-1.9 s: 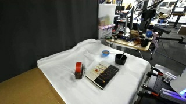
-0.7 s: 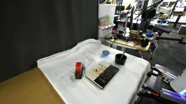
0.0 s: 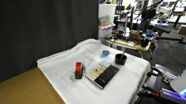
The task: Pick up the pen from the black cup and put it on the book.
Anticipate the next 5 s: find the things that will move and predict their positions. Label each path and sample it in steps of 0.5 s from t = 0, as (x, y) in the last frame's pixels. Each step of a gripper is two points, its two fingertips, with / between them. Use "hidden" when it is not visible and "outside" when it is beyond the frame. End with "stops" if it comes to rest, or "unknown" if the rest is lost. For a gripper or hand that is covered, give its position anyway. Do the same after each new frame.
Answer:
gripper: (144, 32)/(141, 35) (141, 31)/(138, 34) (136, 32)/(136, 33) (137, 32)/(137, 33) (137, 32)/(137, 33) (134, 30)/(136, 29) (133, 30)/(136, 29) (133, 30)/(136, 29) (133, 30)/(136, 29) (131, 29)/(136, 27) (134, 28)/(143, 24)

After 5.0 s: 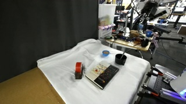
gripper: (134, 28)/(143, 24) (135, 27)/(146, 22) (135, 27)/(146, 22) (140, 29)/(154, 25) (142, 31)/(157, 29) (142, 34)/(156, 33) (140, 34)/(152, 34) (137, 35)/(148, 36) (136, 36)/(146, 38) stops

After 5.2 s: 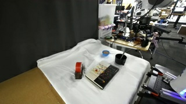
gripper: (136, 37)/(146, 39) (136, 37)/(146, 39) (136, 37)/(146, 39) (136, 38)/(146, 39) (137, 40)/(147, 42) (135, 43)/(144, 45) (135, 44)/(144, 46) (135, 46)/(144, 48) (131, 48)/(139, 50) (129, 48)/(137, 50) (129, 49)/(137, 51)

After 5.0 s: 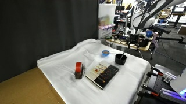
gripper: (129, 49)/(137, 51) (126, 50)/(133, 52) (124, 51)/(131, 53) (124, 51)/(131, 54) (122, 52)/(129, 54) (121, 52)/(128, 54) (121, 52)/(127, 54) (122, 53)/(127, 54) (124, 54)/(126, 54) (125, 53)/(126, 54) (124, 51)/(125, 51)

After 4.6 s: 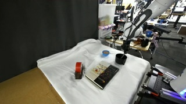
pen with blue cap: (122, 57) (120, 55) (120, 52) (119, 50) (120, 49) (120, 49) (121, 48) (120, 48) (120, 48) (121, 48) (120, 46)
black cup: (121, 59) (121, 59) (120, 58) (119, 57) (119, 57) (118, 57) (118, 56) (118, 56) (118, 56) (118, 56) (118, 55)
gripper: (125, 53)/(126, 54) (124, 50)/(125, 51) (122, 48)/(123, 48) (122, 46)/(123, 47) (122, 45)/(124, 45) (123, 43)/(124, 43) (123, 43)/(124, 43) (123, 43)/(124, 43) (123, 43)/(124, 43) (123, 43)/(125, 43) (124, 40)/(125, 41)

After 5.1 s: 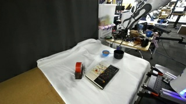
pen with blue cap: (120, 46) (119, 45) (118, 46) (117, 47) (117, 47) (112, 47) (111, 49) (110, 51) (110, 52) (111, 53) (112, 54)
gripper: (123, 40)/(124, 40) (122, 39)/(123, 39) (121, 40)/(122, 40) (120, 42)/(121, 42) (119, 43)/(120, 43) (115, 41)/(116, 42) (114, 41)/(115, 42) (114, 45)/(115, 45) (114, 46)/(115, 47) (115, 47)/(116, 48) (115, 48)/(116, 49)

